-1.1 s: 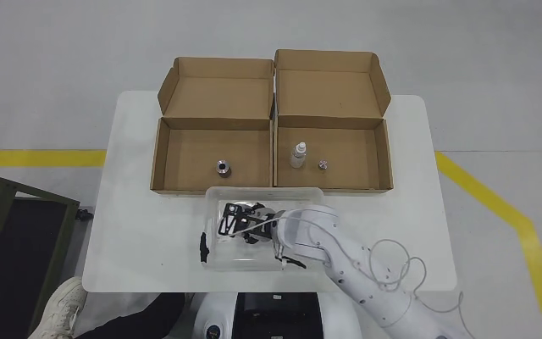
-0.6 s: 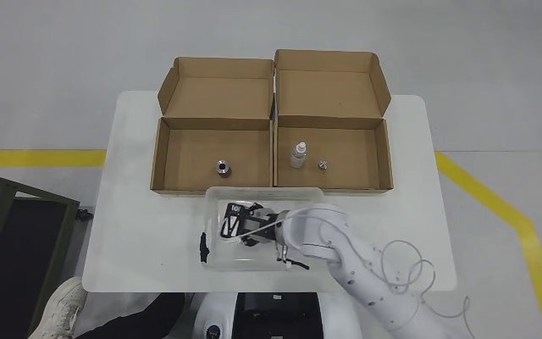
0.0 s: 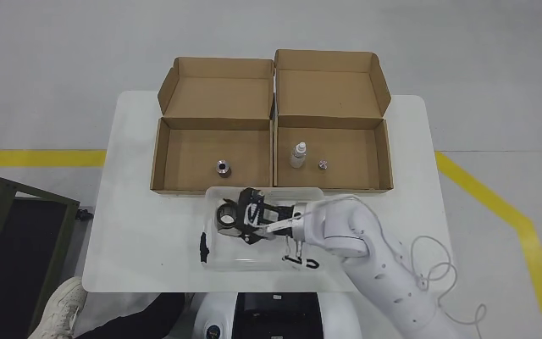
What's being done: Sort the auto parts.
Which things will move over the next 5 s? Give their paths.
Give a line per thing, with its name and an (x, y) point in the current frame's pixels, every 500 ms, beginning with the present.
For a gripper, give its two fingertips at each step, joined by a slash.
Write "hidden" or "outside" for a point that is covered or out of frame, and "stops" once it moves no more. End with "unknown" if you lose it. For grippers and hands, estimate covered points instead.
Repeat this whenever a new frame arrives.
dark metal cylinder: (228, 219) (238, 195) (248, 172) (251, 162) (250, 161) (248, 160) (239, 158) (241, 155) (243, 156) (244, 163) (246, 169)
robot's right gripper: (219, 231)/(226, 202) (220, 209)/(228, 177) (233, 188)/(242, 153) (256, 163)/(267, 126) (256, 162)/(266, 126) (237, 175)/(246, 144) (226, 170)/(237, 146) (230, 159)/(244, 140) (232, 162)/(247, 145) (232, 166)/(247, 150) (224, 179)/(253, 144)

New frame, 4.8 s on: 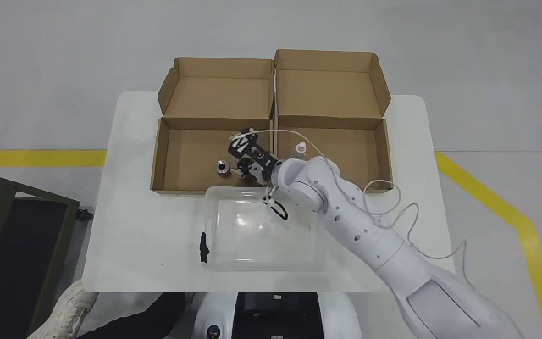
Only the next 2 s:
robot's right gripper: (230, 172)/(250, 150) (218, 188)/(250, 141) (247, 189)/(277, 137) (305, 183)/(343, 139) (355, 195)/(403, 164)

